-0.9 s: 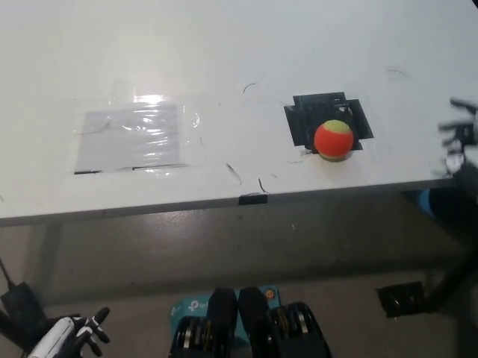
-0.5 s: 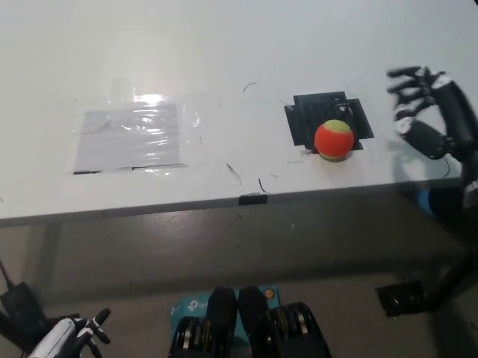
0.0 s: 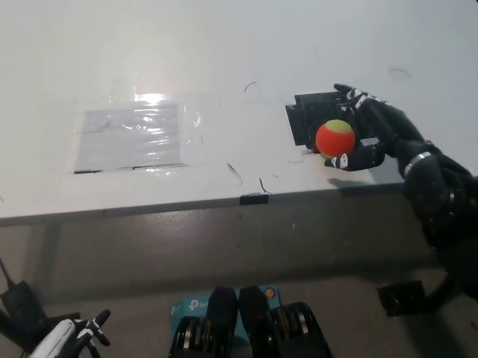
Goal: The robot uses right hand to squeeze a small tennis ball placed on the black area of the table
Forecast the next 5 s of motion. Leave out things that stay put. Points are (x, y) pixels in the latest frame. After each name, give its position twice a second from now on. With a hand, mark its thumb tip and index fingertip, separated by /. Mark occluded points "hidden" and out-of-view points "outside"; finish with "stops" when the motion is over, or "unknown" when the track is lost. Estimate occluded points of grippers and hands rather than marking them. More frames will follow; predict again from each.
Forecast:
orange and yellow tennis ball: (335, 139) (332, 139) (327, 131) (316, 135) (315, 114) (356, 69) (366, 78) (357, 91) (337, 111) (335, 129) (327, 140)
left robot hand: (108, 312)/(108, 344) (110, 313)/(110, 344) (117, 311)/(117, 334) (119, 311)/(118, 336) (115, 319)/(114, 347) (112, 318)/(112, 343) (110, 316)/(110, 341) (110, 316)/(110, 339) (110, 316)/(111, 342) (112, 313)/(112, 340) (113, 313)/(113, 339)
right robot hand: (326, 163)/(335, 86) (314, 176)/(334, 110) (312, 152)/(329, 103) (302, 146)/(316, 111) (301, 129)/(308, 92) (329, 71)/(346, 35) (335, 76)/(357, 42) (328, 91)/(347, 56) (325, 126)/(329, 85) (329, 147)/(326, 99) (325, 159)/(316, 112)

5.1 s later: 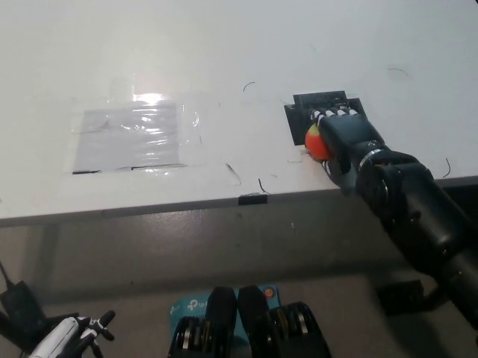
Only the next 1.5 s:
orange and yellow tennis ball: (325, 142) (327, 139) (335, 137) (334, 138)
left robot hand: (113, 313)/(113, 339) (110, 314)/(110, 342) (108, 318)/(107, 350) (109, 320)/(109, 346)
right robot hand: (323, 161)/(313, 114) (333, 178)/(321, 112) (361, 169)/(350, 90) (438, 249)/(450, 215)

